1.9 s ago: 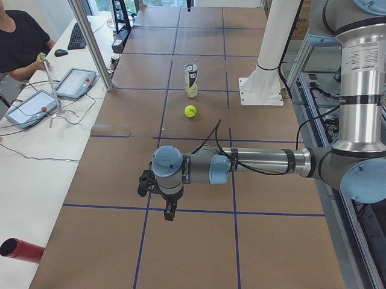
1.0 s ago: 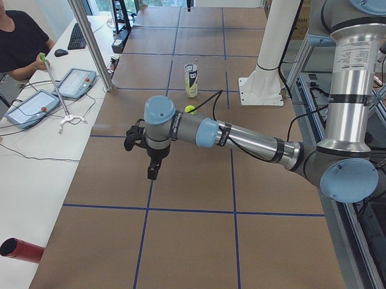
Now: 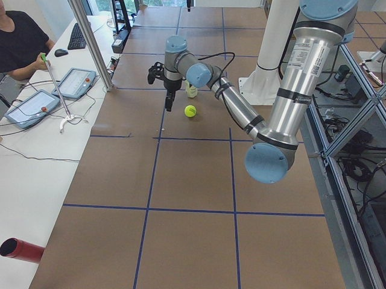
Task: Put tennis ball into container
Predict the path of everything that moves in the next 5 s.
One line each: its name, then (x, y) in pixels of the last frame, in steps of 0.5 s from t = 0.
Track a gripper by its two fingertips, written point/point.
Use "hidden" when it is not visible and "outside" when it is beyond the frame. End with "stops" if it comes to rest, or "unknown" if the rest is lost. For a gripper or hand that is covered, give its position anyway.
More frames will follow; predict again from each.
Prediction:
yellow tennis ball: (191, 111) (191, 111) (191, 111) (191, 111) (191, 111) (191, 111) (191, 111) (188, 101) (183, 79) (181, 63) (184, 62)
left gripper: (168, 111)/(169, 106) (175, 112)/(176, 107) (181, 112)/(182, 107) (184, 114)/(184, 109) (187, 116)/(187, 111) (188, 116)/(189, 112) (189, 116)/(190, 111) (188, 106)/(188, 101) (183, 84)/(184, 79) (181, 68)/(181, 63) (184, 66)/(184, 62)

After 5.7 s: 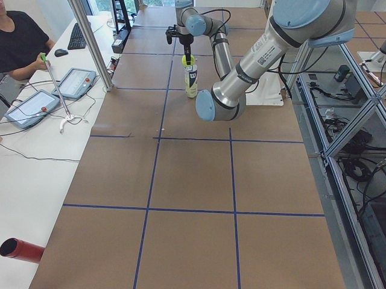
yellow tennis ball: (188, 61) (190, 66) (191, 69) hidden hidden hidden (191, 69) stops
left gripper: (188, 64)/(189, 60) (189, 65)/(190, 61) (183, 71)/(184, 67) (167, 87)/(166, 82) (150, 103)/(149, 97) (155, 152)/(155, 146) (161, 204)/(165, 198) (162, 210)/(165, 203) (163, 216)/(166, 208) stops

